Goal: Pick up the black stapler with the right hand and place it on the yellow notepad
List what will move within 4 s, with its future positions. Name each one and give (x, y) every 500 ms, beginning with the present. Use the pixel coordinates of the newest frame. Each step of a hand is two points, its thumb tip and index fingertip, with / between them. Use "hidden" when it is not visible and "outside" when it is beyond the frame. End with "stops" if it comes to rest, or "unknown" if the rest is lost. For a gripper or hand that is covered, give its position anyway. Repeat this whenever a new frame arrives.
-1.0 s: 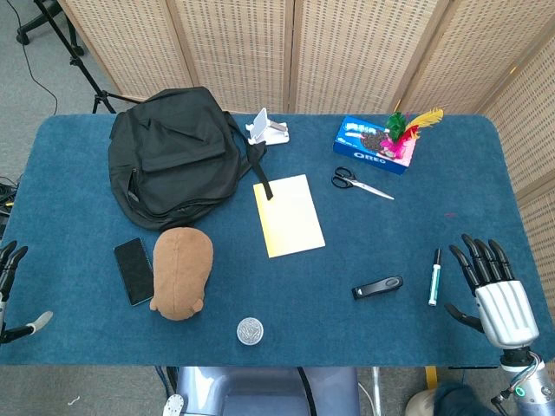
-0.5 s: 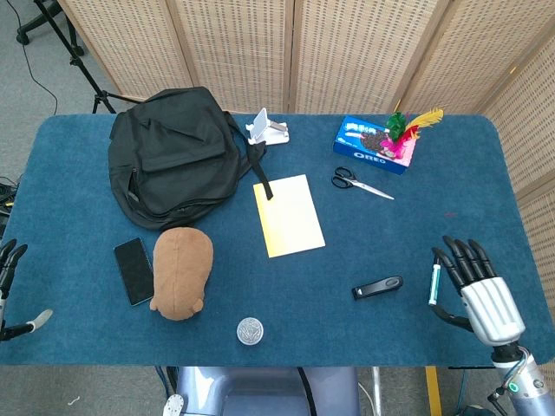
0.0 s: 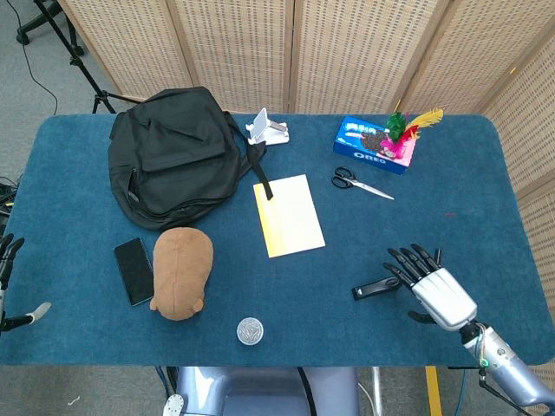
black stapler: (377, 288) (377, 288) (375, 283) (346, 249) (297, 220) (270, 209) (277, 213) stops
left robot hand: (49, 304)/(23, 239) (54, 302)/(30, 238) (53, 302)/(29, 239) (59, 297)/(36, 234) (59, 293)/(36, 229) (55, 291)/(31, 228) (52, 290)/(26, 228) (55, 291)/(30, 229) (60, 296)/(38, 232)
right robot hand: (409, 313)/(384, 264) (393, 309)/(368, 269) (381, 298)/(363, 271) (346, 261)/(334, 239) (297, 230)/(283, 210) (268, 219)/(251, 199) (274, 223)/(258, 204) (270, 225)/(245, 196) (382, 250)/(376, 199)

